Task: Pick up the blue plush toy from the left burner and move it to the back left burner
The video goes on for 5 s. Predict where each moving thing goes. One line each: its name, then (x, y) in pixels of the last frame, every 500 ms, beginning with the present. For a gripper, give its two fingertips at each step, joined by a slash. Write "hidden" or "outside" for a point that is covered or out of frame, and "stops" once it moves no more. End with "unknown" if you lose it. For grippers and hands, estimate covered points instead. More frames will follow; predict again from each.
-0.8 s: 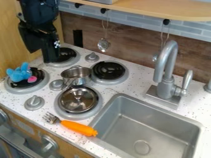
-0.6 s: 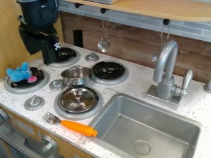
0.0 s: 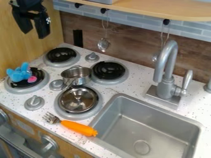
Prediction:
blue plush toy: (21, 74) (21, 74) (21, 74) (21, 74) (21, 74) (20, 73) (21, 74) (24, 62) (31, 57) (32, 61) (33, 64)
black robot gripper: (27, 32)/(44, 37) (15, 31)/(31, 37) (12, 47)/(28, 53) (13, 57)/(28, 63) (14, 63)/(28, 69) (17, 68)/(25, 72) (19, 71)/(25, 73) (23, 59)/(28, 61) (29, 53)/(35, 55) (30, 58)/(36, 59) (31, 60)/(37, 62)

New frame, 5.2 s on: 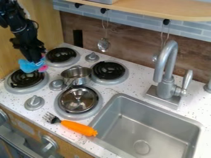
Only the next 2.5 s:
blue plush toy: (33, 65) (34, 64) (39, 61) (44, 59) (54, 56) (64, 57)
black robot gripper: (31, 61)/(37, 63) (33, 60)/(38, 62) (37, 58)/(43, 60) (42, 55)/(48, 57) (52, 52)/(58, 54) (62, 54)/(68, 55)

